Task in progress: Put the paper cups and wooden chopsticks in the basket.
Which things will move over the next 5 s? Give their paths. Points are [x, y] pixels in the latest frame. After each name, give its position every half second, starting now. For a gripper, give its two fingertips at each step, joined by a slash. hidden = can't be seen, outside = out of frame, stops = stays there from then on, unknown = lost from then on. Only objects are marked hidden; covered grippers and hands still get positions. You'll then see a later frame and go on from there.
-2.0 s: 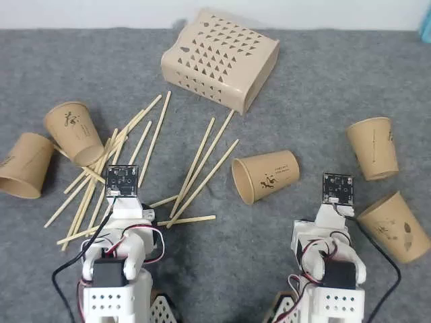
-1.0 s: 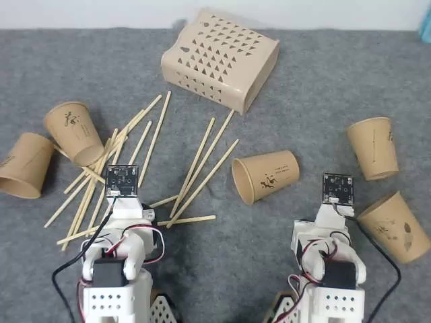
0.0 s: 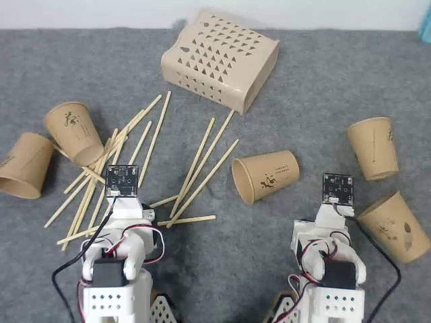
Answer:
beige perforated plastic basket: [221, 63] [221, 63] [221, 63] [221, 63] [221, 63] [221, 63] [221, 63] [221, 63] [224, 68] [226, 71] [226, 71]
left gripper: [131, 219]/[137, 219] [131, 219]/[137, 219] [131, 197]/[137, 197] [130, 182]/[137, 183] [128, 168]/[136, 166] [127, 160]/[135, 158] [125, 154]/[135, 152] [124, 149]/[135, 147] stops
right gripper: [308, 227]/[316, 228] [308, 227]/[316, 228] [311, 201]/[319, 203] [314, 178]/[322, 179] [306, 155]/[316, 154] [289, 129]/[301, 129] [271, 102]/[284, 103] [258, 81]/[273, 83] [271, 80]/[285, 82] [288, 80]/[301, 84] [303, 83]/[320, 89]

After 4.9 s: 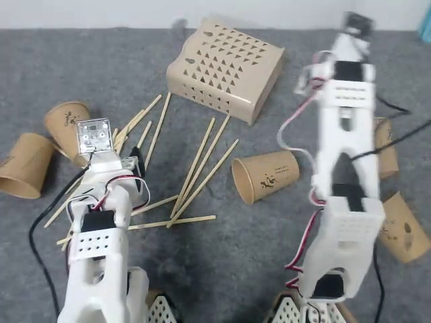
beige perforated plastic basket: [226, 71] [226, 71] [226, 71] [227, 70] [230, 71] [240, 78] [250, 85] [255, 87] [258, 89] stops
left gripper: [124, 149]/[135, 147] [124, 149]/[135, 147] [124, 149]/[135, 147] [124, 149]/[135, 147] [124, 149]/[135, 147] [124, 149]/[135, 147] [124, 149]/[135, 147] [118, 137]/[130, 132] [111, 121]/[124, 115] [150, 91]/[169, 87] [188, 86]/[227, 82]
right gripper: [312, 85]/[329, 90] [263, 77]/[285, 83] [263, 79]/[281, 84] [264, 80]/[277, 85] [267, 82]/[277, 86] [283, 86]/[293, 91] [299, 91]/[310, 95] [320, 110]/[332, 114] [343, 132]/[355, 137] [340, 179]/[350, 184] [338, 197]/[348, 201]

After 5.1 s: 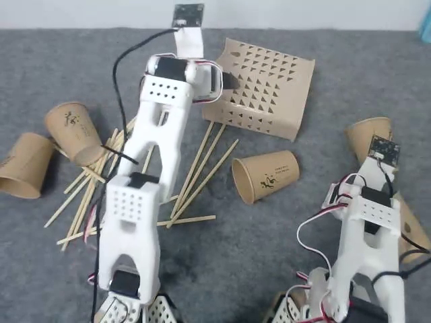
beige perforated plastic basket: [259, 90] [259, 90] [258, 90] [259, 88] [261, 89] [261, 89] [265, 90] [276, 91] [286, 91] [292, 91] [298, 91]
left gripper: [195, 86]/[239, 83] [202, 86]/[247, 79] [205, 89]/[249, 78] [210, 83]/[224, 79] [203, 82]/[215, 80] [189, 88]/[201, 84] [208, 94]/[235, 89] [227, 99]/[258, 94] [231, 99]/[258, 94] [227, 94]/[248, 92] [223, 90]/[238, 89]
right gripper: [338, 199]/[348, 203] [338, 199]/[348, 203] [338, 199]/[348, 203] [338, 199]/[348, 203] [338, 199]/[348, 203] [338, 199]/[348, 203] [338, 198]/[348, 202] [338, 197]/[348, 201] [338, 201]/[347, 205] [337, 207]/[346, 211] [336, 213]/[345, 218]

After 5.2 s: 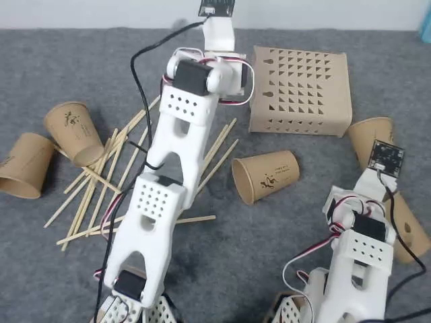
beige perforated plastic basket: [301, 92] [301, 92] [301, 92] [302, 91] [305, 91] [306, 90] [307, 89] [307, 88] [307, 88] [284, 80] [253, 78]
left gripper: [222, 88]/[234, 87] [225, 102]/[240, 101] [229, 116]/[245, 114] [234, 117]/[250, 113] [243, 117]/[256, 114] [250, 116]/[270, 116] [258, 115]/[285, 118] [259, 123]/[294, 133] [262, 115]/[296, 123] [274, 106]/[298, 109] [274, 98]/[286, 98]

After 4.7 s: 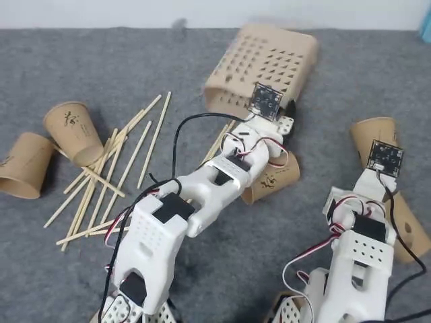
beige perforated plastic basket: [261, 74] [249, 80] [221, 89] [215, 79] [224, 67] [228, 62] stops
left gripper: [279, 101]/[292, 100] [270, 97]/[282, 96] [253, 92]/[264, 94] [251, 77]/[261, 79] [257, 62]/[279, 66] [256, 54]/[293, 59] [187, 34]/[227, 28] [107, 59]/[140, 59] [97, 146]/[123, 142] [111, 157]/[130, 154] [125, 169]/[138, 166]
right gripper: [335, 216]/[345, 220] [335, 216]/[345, 220] [335, 216]/[345, 220] [335, 216]/[345, 220] [335, 216]/[345, 220] [335, 216]/[345, 220] [335, 216]/[345, 220] [337, 215]/[347, 219] [341, 193]/[352, 197] [317, 137]/[330, 141] [292, 81]/[309, 85]

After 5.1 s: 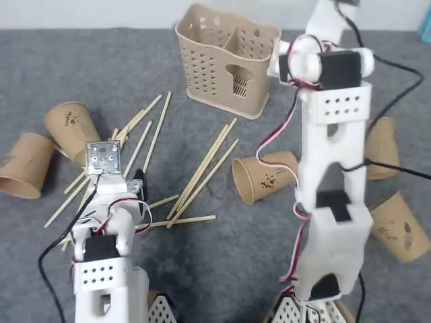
beige perforated plastic basket: [228, 62] [228, 62] [227, 63] [229, 67] [248, 75] [258, 85] [288, 103] [298, 106] [298, 106] [296, 107] [294, 108]
wooden chopstick: [206, 165] [206, 165] [206, 165] [206, 165] [206, 166] [205, 169] [213, 181] stops
right gripper: [288, 69]/[304, 73] [275, 59]/[295, 64] [270, 55]/[289, 60] [271, 66]/[283, 69] [294, 72]/[304, 74] [307, 81]/[317, 81] [336, 90]/[347, 91] [349, 78]/[367, 82] [306, 74]/[325, 77] [294, 87]/[312, 87] [295, 95]/[307, 94]

